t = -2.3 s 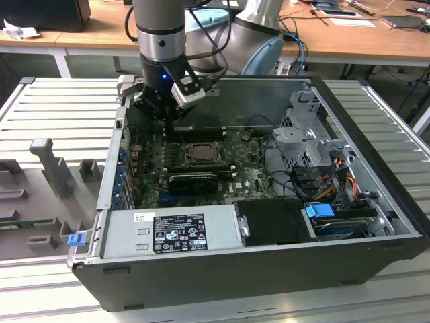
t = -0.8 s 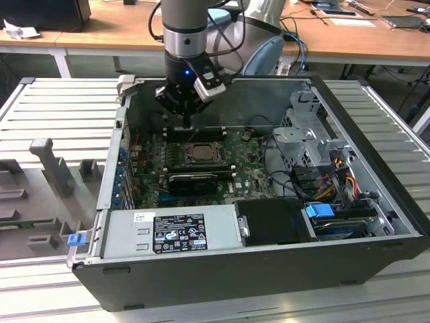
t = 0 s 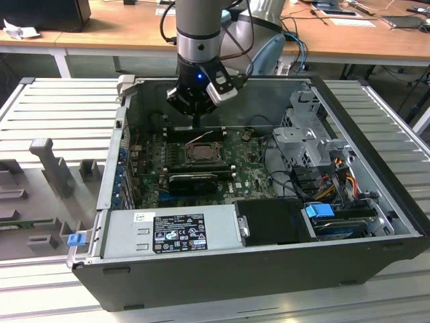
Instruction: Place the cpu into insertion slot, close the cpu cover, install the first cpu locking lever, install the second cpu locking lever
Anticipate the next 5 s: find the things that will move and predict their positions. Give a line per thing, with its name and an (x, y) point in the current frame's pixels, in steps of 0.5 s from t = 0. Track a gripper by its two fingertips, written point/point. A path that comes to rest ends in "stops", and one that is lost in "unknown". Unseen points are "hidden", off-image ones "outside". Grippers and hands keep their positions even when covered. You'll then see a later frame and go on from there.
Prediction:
gripper: (196, 134)/(195, 134) (199, 138)/(199, 138) (201, 141)/(201, 141) (202, 142)/(202, 142) (203, 143)/(203, 143) (207, 144)/(207, 144) stops

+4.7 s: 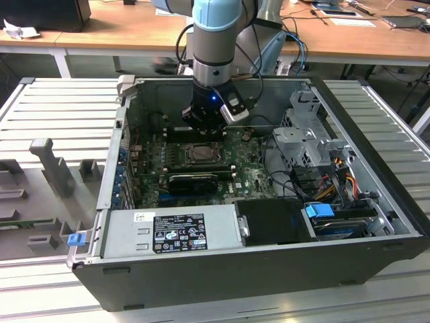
gripper: (208, 149)/(208, 149) (208, 144)/(208, 144) (208, 139)/(208, 139) (206, 139)/(205, 139) (204, 140)/(204, 140) (205, 141)/(205, 141) (206, 143)/(206, 143) (206, 144)/(206, 144) stops

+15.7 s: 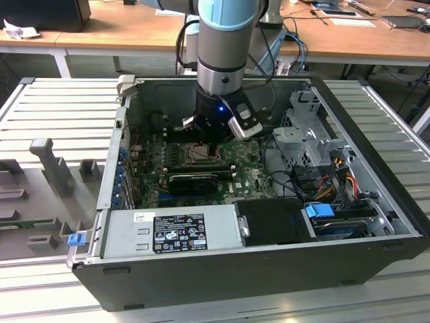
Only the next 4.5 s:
gripper: (213, 163)/(213, 163) (212, 167)/(211, 167) (204, 167)/(204, 167) (199, 171)/(199, 171) (196, 175)/(196, 175) (192, 177)/(192, 177) (188, 177)/(188, 177) (186, 177)/(185, 177) stops

